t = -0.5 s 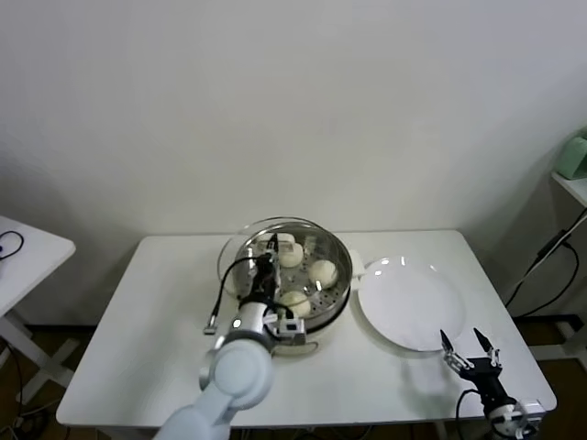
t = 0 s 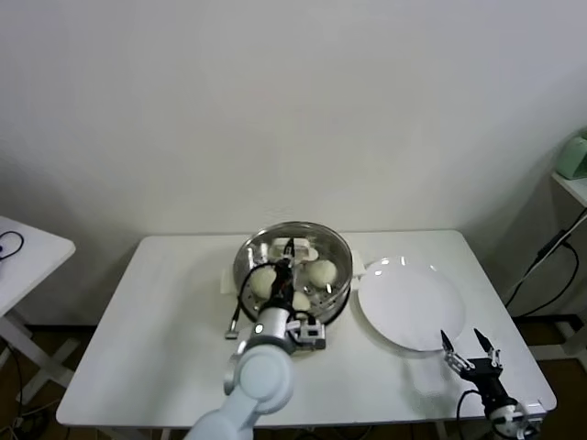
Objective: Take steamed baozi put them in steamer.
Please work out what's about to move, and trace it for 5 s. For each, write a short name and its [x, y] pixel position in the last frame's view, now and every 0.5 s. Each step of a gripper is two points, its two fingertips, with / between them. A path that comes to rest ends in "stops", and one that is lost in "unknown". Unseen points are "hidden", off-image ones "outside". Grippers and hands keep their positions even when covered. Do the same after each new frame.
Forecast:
robot's left gripper: [290, 237]/[291, 239] [292, 238]/[293, 240] [292, 240]/[293, 242] [294, 241]/[294, 243] [292, 242]/[293, 244] [291, 243]/[291, 245] [293, 244]/[293, 246] [294, 244]/[294, 247] [293, 238]/[294, 246] [289, 230]/[291, 254] [283, 231]/[289, 257]

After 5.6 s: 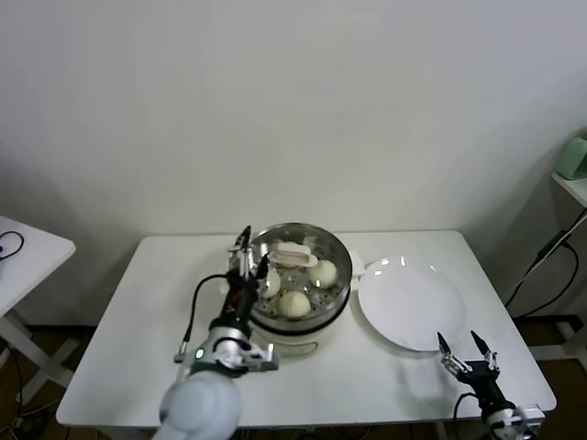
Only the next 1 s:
robot's left gripper: [251, 226]/[268, 253] [187, 244]/[225, 262] [143, 291]/[182, 294]

